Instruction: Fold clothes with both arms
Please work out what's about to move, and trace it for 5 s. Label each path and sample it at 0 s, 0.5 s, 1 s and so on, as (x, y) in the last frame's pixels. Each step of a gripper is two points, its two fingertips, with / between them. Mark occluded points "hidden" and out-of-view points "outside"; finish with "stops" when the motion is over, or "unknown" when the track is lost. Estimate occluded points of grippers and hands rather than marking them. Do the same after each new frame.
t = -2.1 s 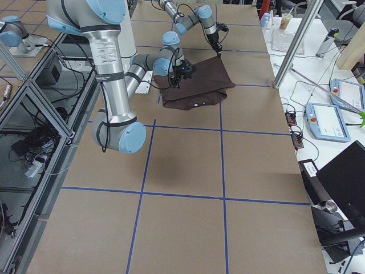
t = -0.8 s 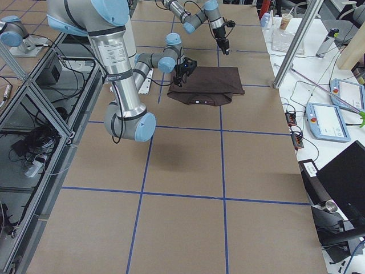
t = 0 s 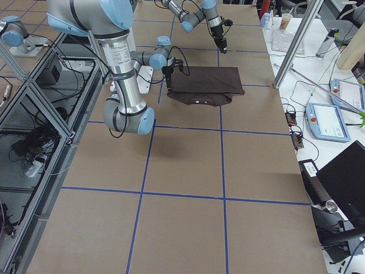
robot's right gripper: (169, 83)/(170, 91) (171, 82)/(174, 89) (171, 84)/(174, 89) (171, 86)/(172, 89) (173, 87)/(173, 87) (169, 92)/(169, 92) (164, 93)/(165, 96) (168, 90)/(170, 97) (173, 94)/(175, 101) (171, 102)/(174, 110) (173, 95)/(172, 103)

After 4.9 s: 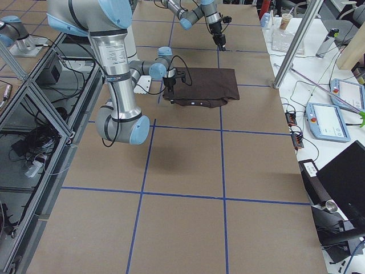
robot's left gripper: (221, 52)/(224, 52) (221, 51)/(224, 52) (221, 51)/(224, 52) (221, 51)/(224, 52) (221, 51)/(224, 52) (221, 52)/(224, 52) (217, 53)/(220, 53) (193, 57)/(196, 58) (177, 62)/(180, 63) (169, 65)/(172, 66) (167, 66)/(169, 67)
robot's right gripper: (172, 96)/(172, 104) (176, 91)/(169, 99) (174, 92)/(167, 98) (173, 93)/(167, 98) (173, 95)/(167, 99) (169, 96)/(169, 97) (169, 93)/(168, 93) (168, 91)/(168, 92) stops

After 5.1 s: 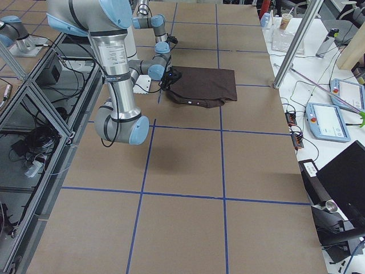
dark brown T-shirt: (200, 86) (200, 86) (199, 86) (195, 85) (198, 85) (203, 86) (207, 86) stops
robot's left gripper: (167, 66)/(169, 67) (168, 67)/(168, 67) (167, 65)/(167, 65) (164, 56)/(164, 56) (178, 50)/(178, 50) (197, 52)/(197, 52) (220, 59)/(220, 60) (228, 52)/(231, 55) (221, 40)/(221, 43) (219, 14)/(216, 19) outside
robot's right gripper: (168, 90)/(168, 90) (168, 90)/(168, 90) (168, 89)/(168, 90) (165, 85)/(165, 85) (180, 81)/(179, 81) (199, 81)/(199, 81) (223, 90)/(222, 91) (242, 87)/(235, 96) (243, 102)/(236, 113) (238, 139)/(235, 154) (227, 170)/(226, 189)

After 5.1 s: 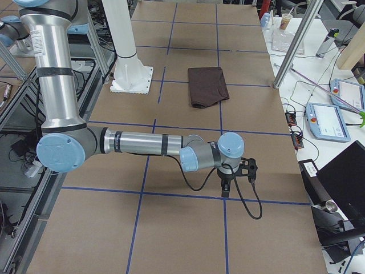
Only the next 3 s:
robot's right gripper: (226, 174)/(225, 193) (213, 171)/(211, 191) (204, 171)/(203, 191) (205, 169)/(205, 188) stops

